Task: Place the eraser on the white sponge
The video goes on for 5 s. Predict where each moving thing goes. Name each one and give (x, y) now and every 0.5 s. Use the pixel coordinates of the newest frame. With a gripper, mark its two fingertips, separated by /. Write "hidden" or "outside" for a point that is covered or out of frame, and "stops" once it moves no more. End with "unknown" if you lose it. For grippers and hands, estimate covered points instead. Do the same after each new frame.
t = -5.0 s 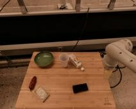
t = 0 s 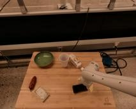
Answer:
robot's right gripper: (90, 92)/(78, 82) (90, 92)/(77, 83) (89, 92)/(76, 84) (89, 92)/(76, 84) (89, 92)/(76, 85) stops

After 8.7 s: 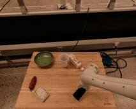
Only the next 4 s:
black rectangular eraser: (80, 94) (79, 94) (78, 91) (67, 91) (56, 91) (48, 92) (43, 93) (41, 91) (41, 90)
robot's right gripper: (84, 90)/(78, 88) (83, 89)/(81, 88) (81, 87)/(80, 86) (69, 86)/(68, 86) (57, 87)/(57, 87) (50, 88)/(49, 89) (44, 89)/(42, 89) (47, 85)/(37, 90) (50, 84)/(35, 90)

